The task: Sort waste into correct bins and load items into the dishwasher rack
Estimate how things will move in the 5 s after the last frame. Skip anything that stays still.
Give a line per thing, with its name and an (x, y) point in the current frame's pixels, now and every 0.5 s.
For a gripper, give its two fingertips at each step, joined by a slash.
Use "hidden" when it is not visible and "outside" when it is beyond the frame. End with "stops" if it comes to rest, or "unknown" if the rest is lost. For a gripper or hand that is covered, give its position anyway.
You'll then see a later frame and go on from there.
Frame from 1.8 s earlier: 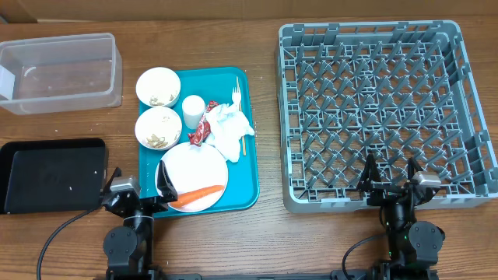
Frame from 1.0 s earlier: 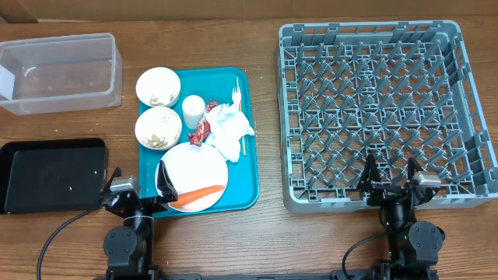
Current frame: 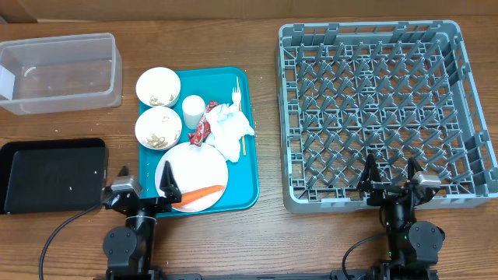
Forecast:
robot's left gripper: (128, 167)/(167, 162) (170, 159)/(200, 174) (178, 172)/(208, 191) (172, 172)/(203, 175) (144, 189)/(177, 166) (142, 237)/(154, 188) (167, 232)/(177, 188) (186, 210)/(197, 174) (198, 209)/(205, 174) (201, 216)/(201, 181) (197, 213)/(199, 178)

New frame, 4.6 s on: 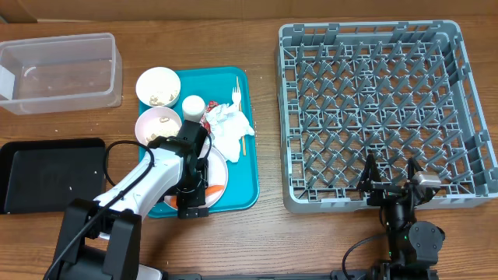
orange carrot: (196, 195) (196, 195) (196, 195) (196, 194) (195, 190) (193, 187) (190, 177) (162, 151) (85, 147) (54, 153) (50, 154)
robot's left gripper: (201, 216)/(201, 181) (196, 211)/(197, 176) (194, 208)/(194, 173) (193, 209)/(192, 174) (192, 200)/(193, 176) (186, 195)/(188, 181) (182, 188)/(185, 182) (158, 148)/(162, 141) (66, 156)/(68, 145) (45, 169)/(50, 152) (61, 161)/(72, 125)

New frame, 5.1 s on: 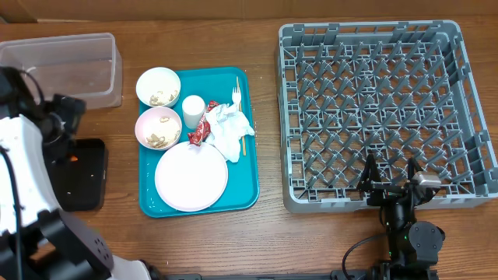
pink bowl: (158, 128) (158, 128) (158, 128) (158, 128) (158, 128) (158, 127) (154, 124) (130, 117) (61, 144) hidden hidden
robot's left gripper: (72, 153)/(83, 114) (136, 143)/(164, 114) (136, 147)/(158, 118) (125, 150)/(146, 123) (136, 141)/(143, 131) (142, 142)/(142, 141) (138, 140)/(138, 140) (112, 124)/(112, 123) (39, 158)/(39, 158) (5, 188)/(5, 188) outside

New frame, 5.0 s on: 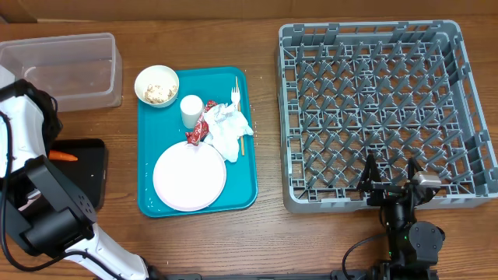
pink bowl: hidden hidden hidden hidden (17, 168) (16, 165) (16, 164) (51, 110) (163, 93) (160, 105) (160, 114)
robot's left gripper: outside outside outside outside outside outside outside (27, 127)/(28, 127) (141, 105)/(141, 105) (136, 117)/(136, 117) (135, 131)/(135, 131)

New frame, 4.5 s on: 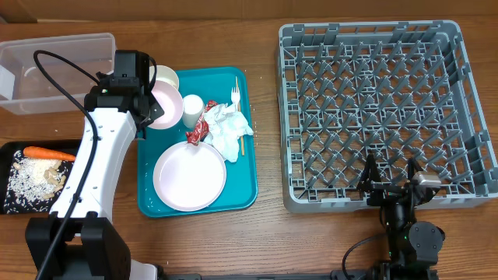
pink bowl: (160, 105) (160, 114) (160, 124) (160, 128) stops
white bowl: (156, 86) (156, 86) (156, 86) (156, 86) (156, 86) (156, 86) (156, 86) (156, 86) (156, 85) (155, 84) (138, 79)
robot's left gripper: (136, 117)/(136, 117) (135, 131)/(135, 131) (141, 138)/(150, 131) (116, 110)/(148, 89) (138, 83)/(172, 67) (164, 87)/(195, 78) (163, 85)/(187, 78) (169, 87)/(184, 83) (174, 85)/(178, 84) (175, 82)/(175, 82) (174, 52)/(174, 52)

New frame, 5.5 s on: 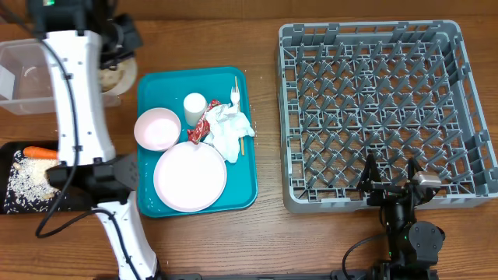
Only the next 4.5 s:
white bowl: (111, 72) (78, 119) (69, 153) (79, 158) (73, 157) (68, 155) (67, 150) (65, 149) (69, 149) (105, 90)
robot's left gripper: (128, 54)/(128, 54) (59, 97)/(60, 97) (73, 129)/(73, 129) (76, 140)/(76, 140) (63, 142)/(63, 142) (50, 145)/(50, 145) (51, 142)/(51, 142) (46, 141)/(46, 141) (51, 137)/(51, 136) (109, 75)/(109, 75)

